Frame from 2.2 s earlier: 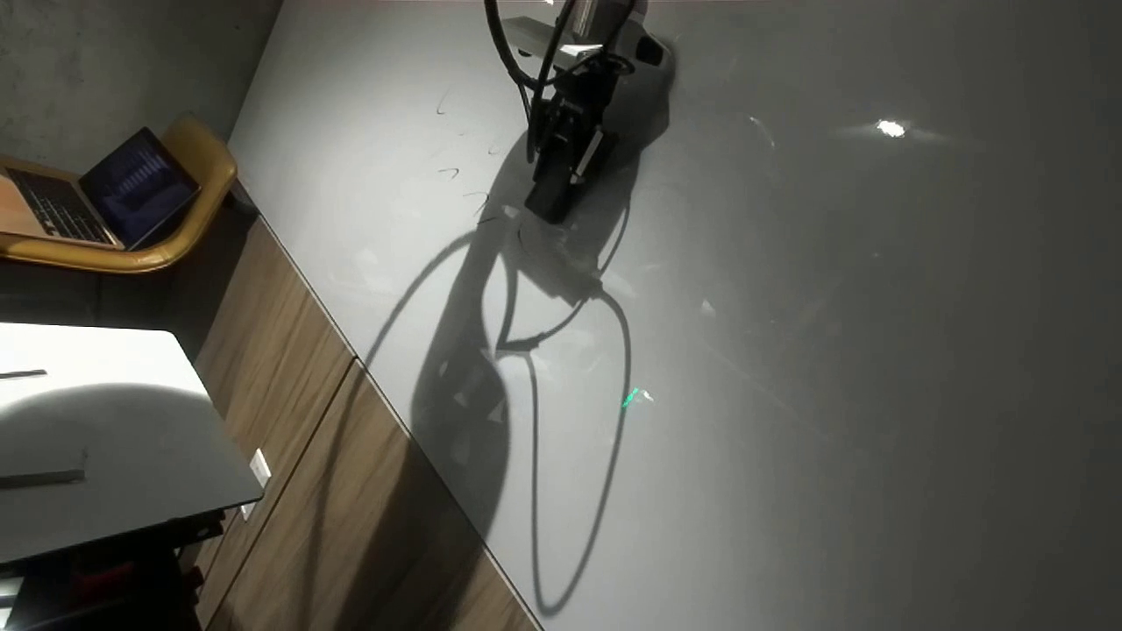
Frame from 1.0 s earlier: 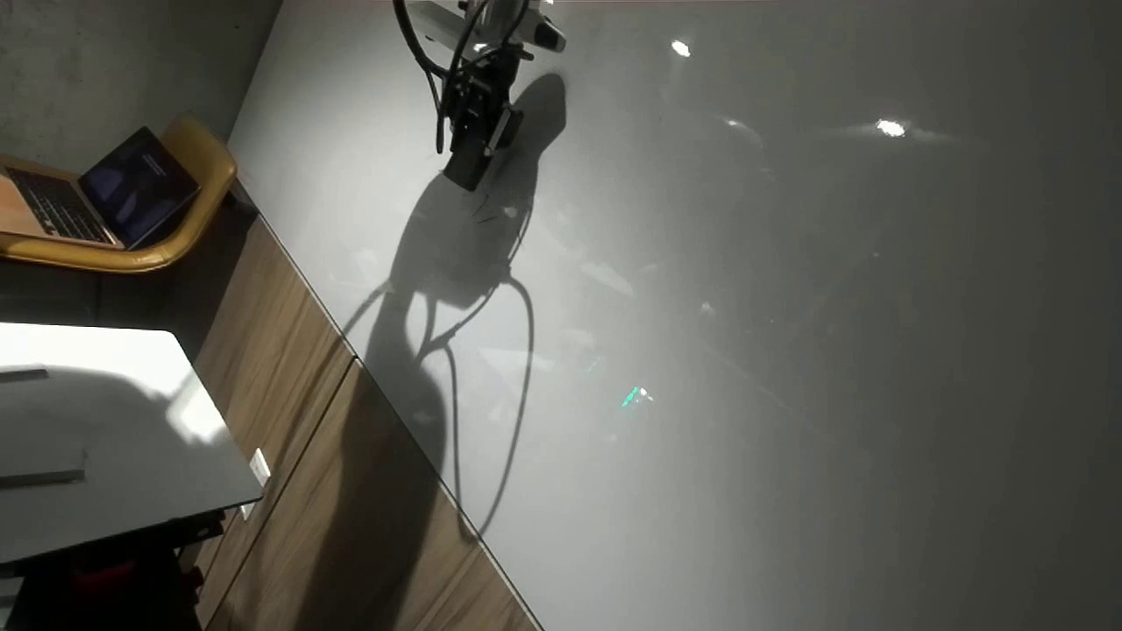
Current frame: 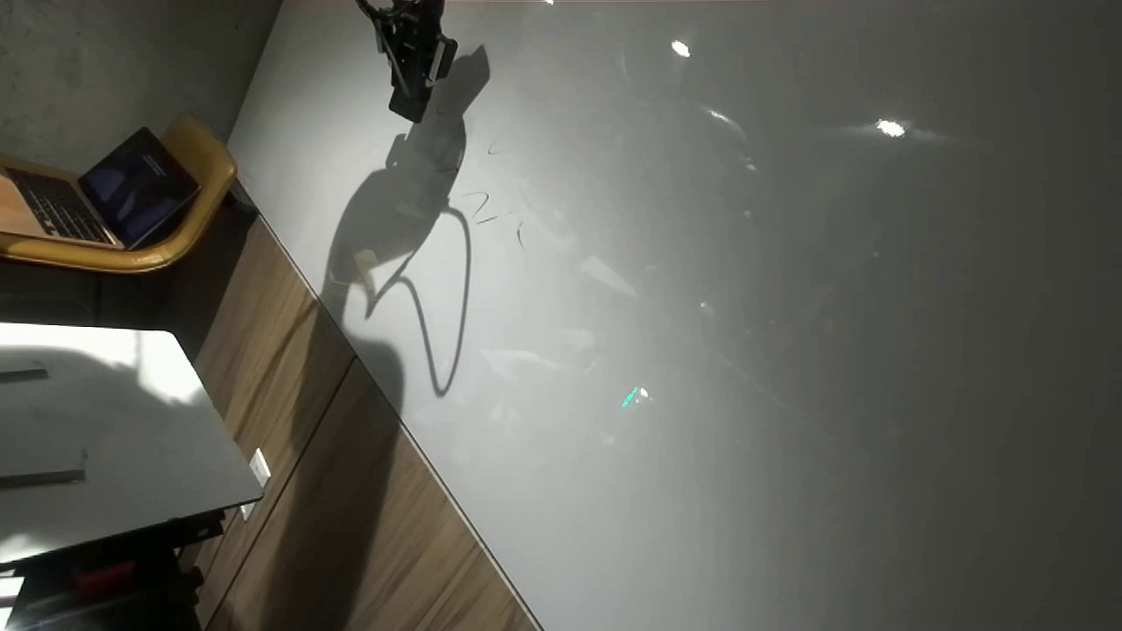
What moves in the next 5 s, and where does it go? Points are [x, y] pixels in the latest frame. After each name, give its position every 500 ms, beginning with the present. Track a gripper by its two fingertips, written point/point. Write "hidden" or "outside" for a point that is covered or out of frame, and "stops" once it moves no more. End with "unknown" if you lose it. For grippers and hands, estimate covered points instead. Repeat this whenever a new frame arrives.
black whiteboard eraser: [419, 82] [402, 63] [415, 71] [439, 92] [454, 106] [486, 131] [527, 164] [555, 187] [553, 201] [547, 210] [535, 208]
gripper: [425, 102]/[400, 89] [403, 76]/[378, 62] [421, 93]/[397, 81] [445, 110]/[422, 98] [457, 125]/[434, 113] [487, 152]/[464, 140] [535, 188]/[510, 176] [559, 213]/[533, 201] [556, 227]/[531, 214] [547, 238]/[523, 225] [542, 240]/[518, 226]

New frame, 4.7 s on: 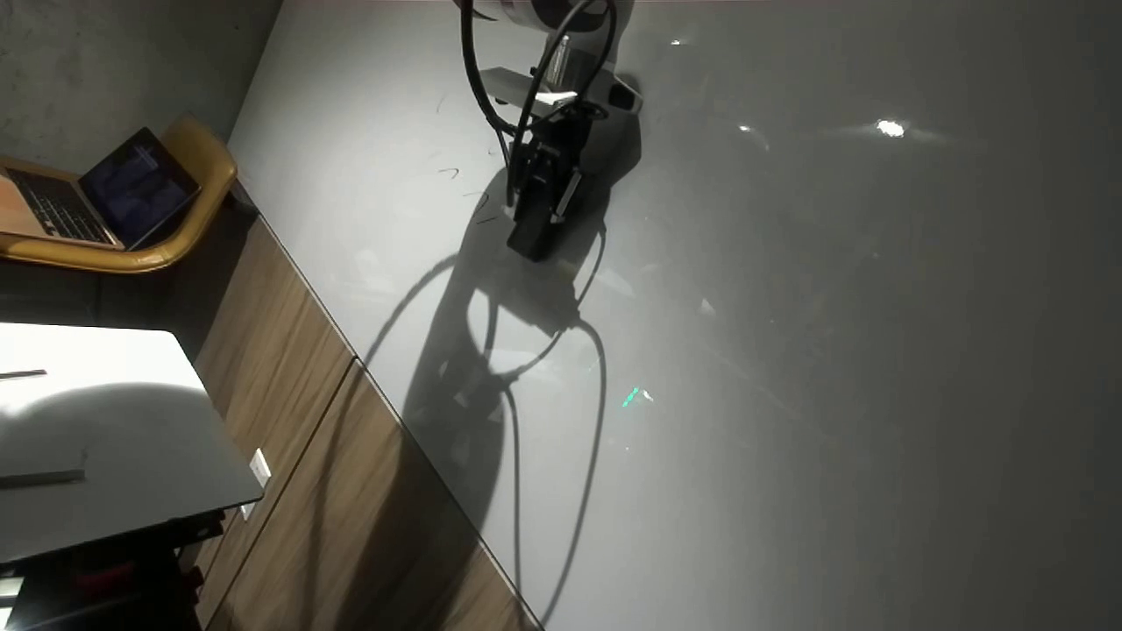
black whiteboard eraser: [545, 212] [527, 204] [506, 192] [482, 172] [451, 142] [429, 123] [429, 128] [428, 133] [446, 151] [475, 176] [522, 212]
gripper: [546, 239]/[522, 225] [535, 239]/[512, 224] [506, 218]/[485, 204] [487, 199]/[466, 185] [454, 166]/[434, 151] [418, 135]/[397, 120] [409, 136]/[388, 121] [429, 157]/[409, 143] [441, 173]/[421, 158] [478, 203]/[458, 189] [535, 249]/[512, 234]

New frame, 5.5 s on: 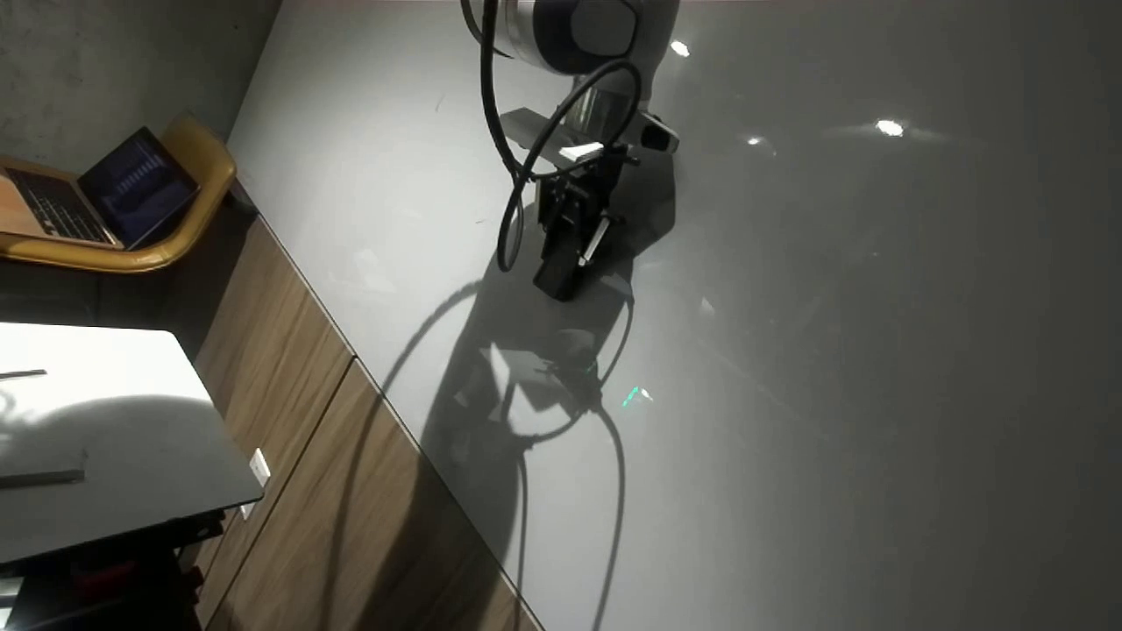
black whiteboard eraser: [572, 251] [488, 180] [442, 123] [419, 73] [412, 54] [397, 71] [413, 86] [431, 102] [430, 99] [424, 92] [418, 85]
gripper: [574, 280]/[549, 262] [496, 207]/[472, 191] [444, 151]/[419, 136] [428, 91]/[402, 77] [422, 73]/[396, 59] [405, 86]/[379, 73] [425, 113]/[400, 101] [442, 126]/[417, 114] [436, 122]/[411, 111] [425, 98]/[400, 87] [422, 101]/[397, 90]

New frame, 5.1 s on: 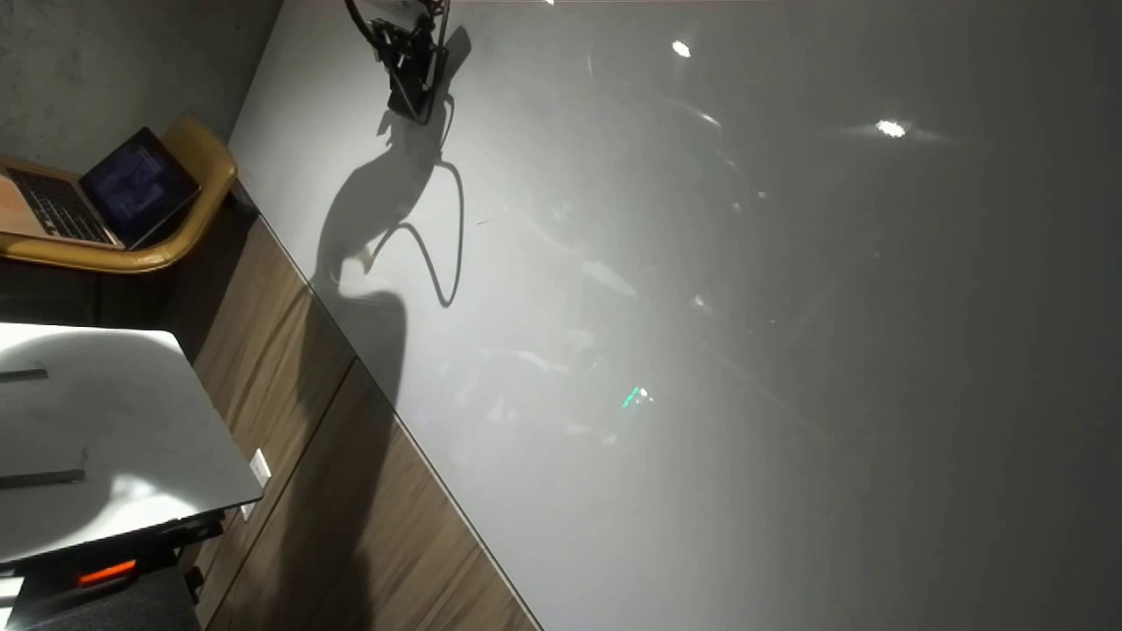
black whiteboard eraser: [417, 84] [438, 102] [454, 114] [467, 124] [479, 138] [480, 163] [458, 218] [451, 251] [468, 247] [503, 249] [488, 244]
gripper: [422, 102]/[398, 92] [439, 123]/[416, 111] [463, 138]/[440, 127] [471, 146]/[448, 135] [483, 163]/[460, 153] [491, 172]/[467, 162] [459, 248]/[437, 236] [454, 280]/[433, 267] [471, 275]/[450, 260] [506, 281]/[483, 267] [516, 259]/[489, 245]

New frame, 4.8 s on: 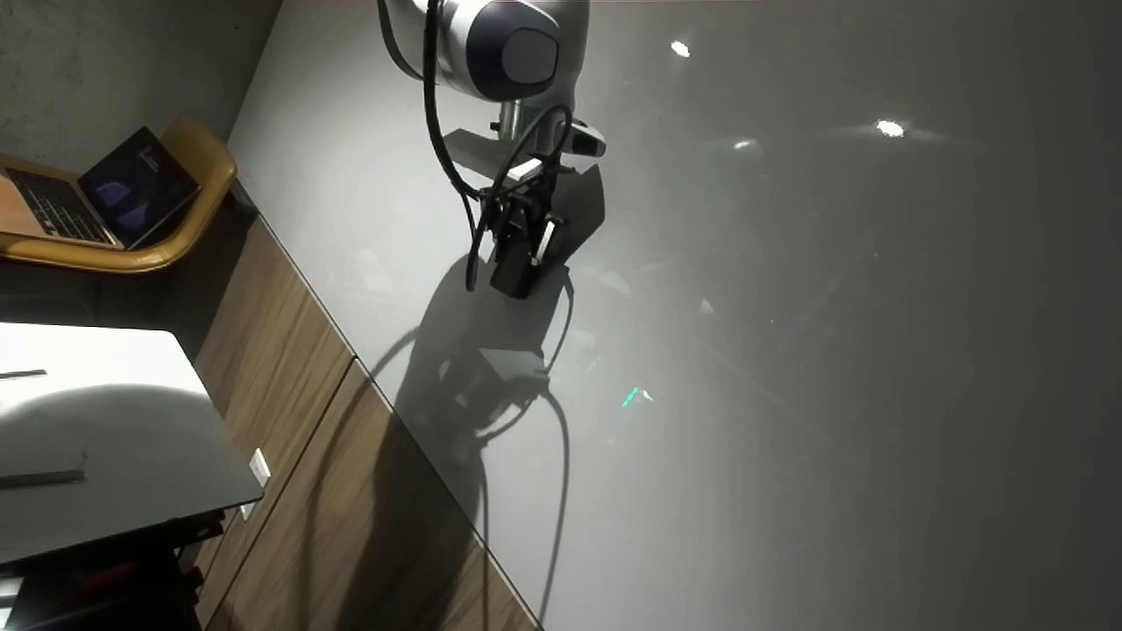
black whiteboard eraser: [524, 251] [411, 245] [277, 295] [197, 336] [174, 353] [168, 366] [187, 409] [196, 428] stops
gripper: [528, 278]/[502, 264] [436, 252]/[406, 235] [269, 330]/[241, 302] [188, 371]/[169, 340] [172, 387]/[157, 355] [164, 398]/[149, 366] [166, 398]/[145, 355] [181, 395]/[154, 344] [249, 378]/[201, 328] [246, 393]/[183, 346] [280, 393]/[215, 354]

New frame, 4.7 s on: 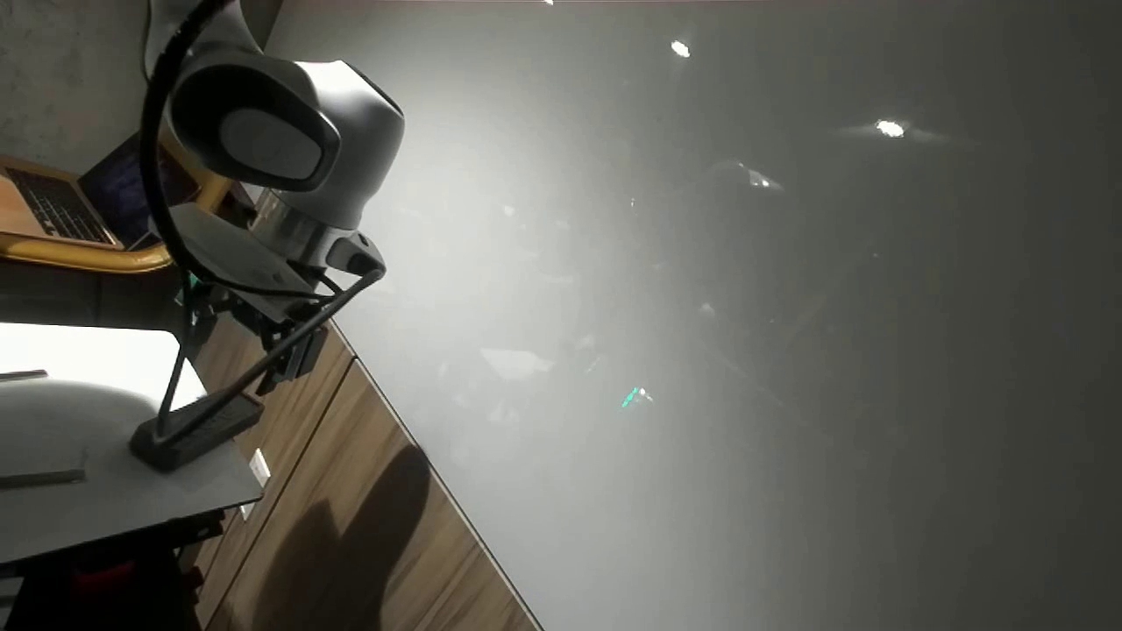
black whiteboard eraser: [196, 429] [196, 429] [196, 429] [198, 428] [217, 406] [244, 380] [198, 365] [202, 360] [196, 379] [190, 388] [186, 391]
gripper: [261, 392]/[197, 348] [280, 400]/[214, 362] [262, 423]/[196, 382] [244, 438]/[183, 399] [238, 422]/[202, 400] [273, 385]/[241, 367] [219, 380]/[197, 356] [224, 371]/[204, 346] [221, 393]/[201, 368] [211, 403]/[192, 377] [223, 405]/[189, 361]

